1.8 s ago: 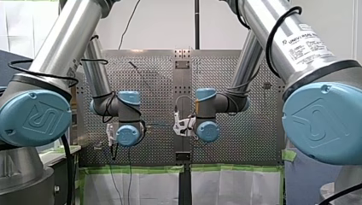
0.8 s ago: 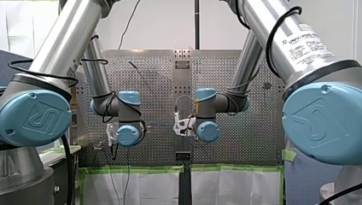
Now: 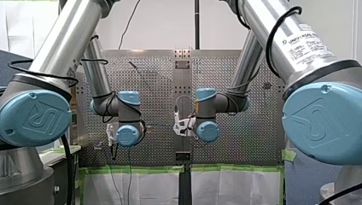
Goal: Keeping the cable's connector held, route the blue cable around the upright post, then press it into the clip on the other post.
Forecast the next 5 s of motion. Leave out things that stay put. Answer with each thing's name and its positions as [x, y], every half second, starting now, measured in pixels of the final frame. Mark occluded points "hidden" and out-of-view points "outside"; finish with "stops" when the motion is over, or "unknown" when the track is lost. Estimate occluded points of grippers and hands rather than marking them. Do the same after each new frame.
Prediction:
blue cable: [132, 150] [131, 150] [132, 150] [132, 150] [132, 150] [132, 150] [131, 151] [129, 157] [127, 152] [125, 148] [124, 142]
robot's left gripper: [142, 125] [142, 125] [142, 125] [142, 125] [142, 125] [142, 125] [141, 127] [137, 138] [137, 135] [133, 126] [133, 108]
robot's right gripper: [194, 121] [194, 121] [194, 121] [194, 121] [194, 121] [194, 121] [195, 121] [198, 146] [196, 144] [183, 116] [182, 92]

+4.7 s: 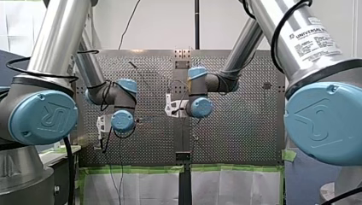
blue cable: [124, 146] [124, 139] [124, 131] [123, 123] [118, 119] [113, 114] [109, 116] [109, 125] [115, 130] [118, 133] [130, 136]
robot's left gripper: [132, 121] [133, 99] [130, 74] [124, 55] [121, 44] [117, 43] [114, 53] [122, 65] [126, 72] [126, 73] [131, 84]
robot's right gripper: [182, 107] [182, 79] [182, 67] [178, 64] [176, 51] [174, 37] [172, 46] [173, 58] [170, 74] [169, 84] [170, 93]

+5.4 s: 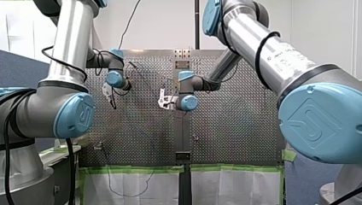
blue cable: [138, 138] [137, 137] [137, 137] [137, 136] [138, 135] [139, 135] [139, 133] [139, 131] [140, 130] [140, 128] [141, 126]
robot's right gripper: [171, 104] [174, 122] [175, 138] [179, 154] [185, 166] [194, 173] [200, 176] [208, 185] [213, 175] [218, 166] [220, 148]

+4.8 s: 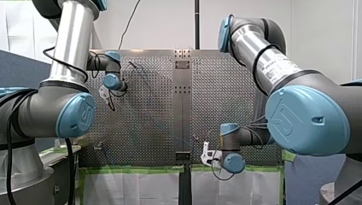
robot's left gripper: [126, 86] [126, 86] [124, 87] [127, 90] [128, 98] [127, 95] [127, 92] [125, 86] [123, 83] [122, 77] [123, 72]
robot's right gripper: [220, 156] [222, 143] stops

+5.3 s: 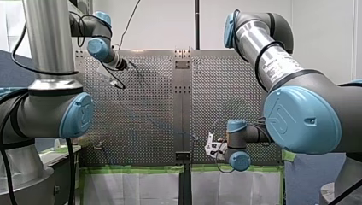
robot's left gripper: [125, 65] [125, 47] [131, 37] [131, 42] [124, 50] [120, 49] [124, 50] [127, 53] [128, 54] [124, 55] [124, 55]

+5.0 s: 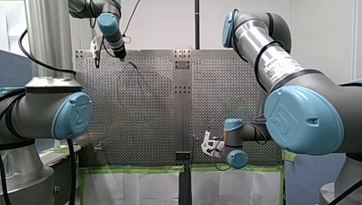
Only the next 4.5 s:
robot's left gripper: [124, 55] [139, 61] [152, 68] [152, 77] [149, 84] [147, 91] [145, 101] [144, 101] [145, 112] [147, 117]

